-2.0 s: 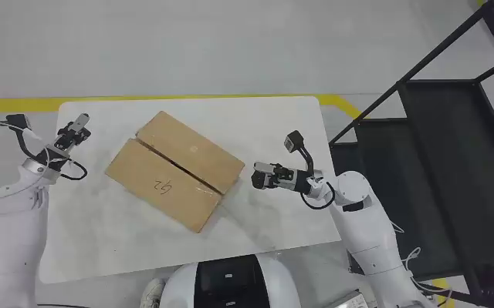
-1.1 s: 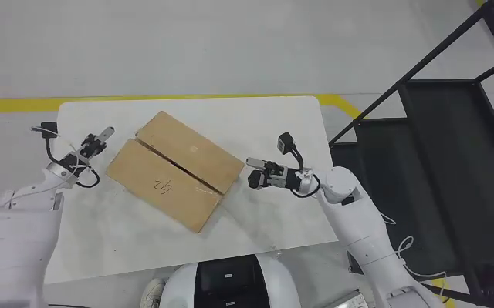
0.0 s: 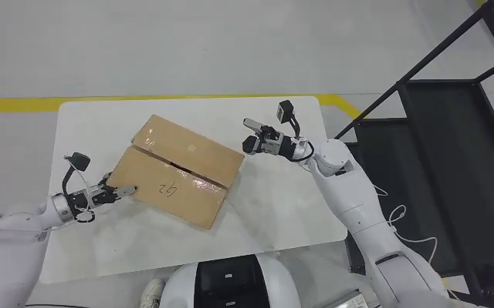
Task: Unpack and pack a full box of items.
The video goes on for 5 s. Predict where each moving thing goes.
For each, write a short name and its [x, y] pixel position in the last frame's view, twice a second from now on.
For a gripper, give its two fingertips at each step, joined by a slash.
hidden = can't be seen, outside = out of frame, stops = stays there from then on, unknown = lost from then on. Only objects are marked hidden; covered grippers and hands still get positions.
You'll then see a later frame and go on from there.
brown cardboard box: [177, 172] [177, 172] [186, 178] [196, 187] [196, 187] [196, 187] [194, 196] stops
robot's left gripper: [121, 178]/[135, 189] [101, 153]/[102, 157] [135, 170]/[135, 175] [146, 196]/[149, 208] [119, 159]/[100, 169] [119, 155]/[100, 165] [117, 152]/[97, 162] [119, 153]/[102, 164] [119, 153]/[103, 166] [116, 150]/[97, 163] [145, 173]/[124, 184]
robot's right gripper: [245, 119]/[244, 144] [266, 133]/[254, 156] [277, 144]/[259, 168] [282, 144]/[264, 167] [266, 182]/[264, 200] [247, 190]/[250, 204] [248, 233]/[245, 239] [221, 252]/[232, 253] [217, 259]/[236, 249] [215, 241]/[235, 232] [258, 228]/[248, 231]

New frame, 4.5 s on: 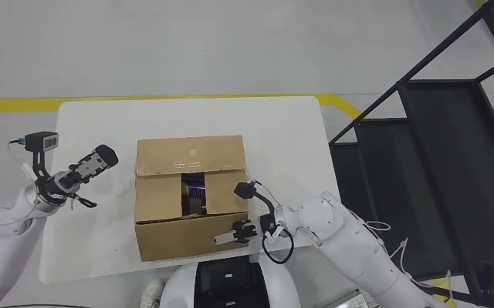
brown cardboard box: [192, 196] [192, 197] [192, 198] [192, 197] [191, 191] [191, 183] stops
robot's left gripper: [116, 150]/[97, 163] [145, 173]/[124, 184] [152, 186]/[140, 190] [152, 161]/[128, 158] [153, 117]/[134, 106] [154, 107]/[159, 96] [142, 106]/[152, 103] [98, 118]/[79, 111] [114, 158]/[88, 155] [109, 150]/[100, 146] [101, 144]/[85, 137]
robot's right gripper: [215, 241]/[235, 232] [258, 228]/[248, 231] [268, 217]/[253, 226] [269, 206]/[254, 218] [276, 193]/[259, 209] [277, 186]/[261, 204] [267, 185]/[254, 203] [204, 183]/[220, 188] [186, 181]/[209, 184] [164, 188]/[196, 188] [125, 213]/[156, 203]

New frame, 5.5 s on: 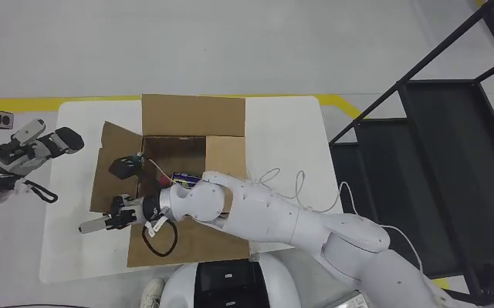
brown cardboard box: [185, 179] [184, 179] [186, 178] [189, 178] [190, 178] [190, 178] [191, 177] [192, 176] stops
robot's left gripper: [81, 132]/[37, 123] [99, 144]/[68, 127] [109, 157]/[97, 138] [138, 167]/[139, 151] [125, 142]/[113, 136] [191, 155]/[202, 150] [212, 161]/[228, 153] [233, 154]/[242, 145] [259, 170]/[269, 157] [252, 146]/[260, 135] [205, 139]/[203, 138]
robot's right gripper: [79, 230]/[115, 207] [58, 254]/[104, 217] [110, 224]/[152, 196] [171, 182]/[199, 175] [191, 179]/[215, 175] [236, 178]/[247, 186] [245, 185]/[253, 189] [254, 195]/[255, 195] [262, 219]/[257, 210] [271, 197]/[271, 200] [259, 184]/[267, 199]

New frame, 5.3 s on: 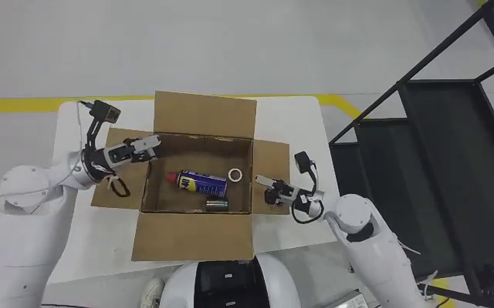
robot's left gripper: [168, 143]/[157, 140] [140, 144]/[116, 140] stops
robot's right gripper: [256, 177]/[266, 194] [223, 176]/[248, 178] [187, 184]/[229, 173] [184, 183]/[227, 172] [184, 183]/[227, 172] [184, 183]/[227, 172] [184, 183]/[227, 172] [184, 183]/[227, 172] [184, 183]/[227, 172] [184, 193]/[221, 165] [188, 202]/[209, 163]

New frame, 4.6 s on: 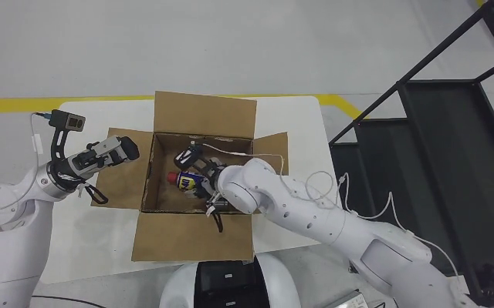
blue and yellow spray can with red cap: [198, 183] [198, 184] [198, 184] [198, 184] [198, 185] [198, 186] [198, 185] [196, 180] [200, 175] [209, 175] [209, 175]
robot's left gripper: [140, 144]/[116, 140] [140, 144]/[116, 140] [140, 144]/[116, 140] [140, 144]/[116, 140] [140, 144]/[116, 141] [140, 144]/[116, 141] [140, 144]/[116, 140] [140, 144]/[116, 140] [140, 144]/[116, 140] [94, 121]/[47, 118] [81, 120]/[29, 116]
robot's right gripper: [185, 196]/[217, 163] [188, 201]/[209, 163] [188, 201]/[208, 162] [191, 195]/[208, 157] [189, 200]/[205, 162] [191, 199]/[204, 166] [195, 200]/[206, 170] [195, 190]/[203, 168] [191, 185]/[200, 162] [209, 193]/[219, 168] [207, 191]/[218, 166]

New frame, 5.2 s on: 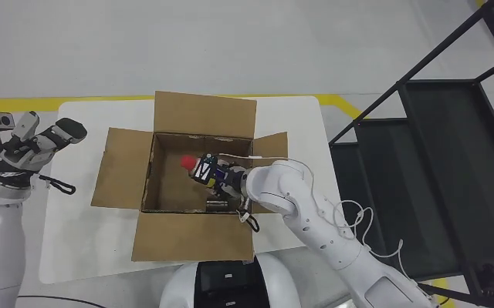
blue and yellow spray can with red cap: [209, 175] [209, 175] [240, 148] [336, 138] [336, 144] [320, 144] [314, 145] [308, 147] [305, 154] stops
robot's right gripper: [207, 191]/[218, 166] [207, 191]/[218, 166] [224, 163]/[238, 134] [322, 147]/[339, 133] [322, 147]/[339, 135] [302, 148]/[320, 139] [300, 144]/[317, 139] [294, 145]/[312, 140] [287, 155]/[311, 147] [296, 151]/[327, 135] [297, 153]/[332, 127]

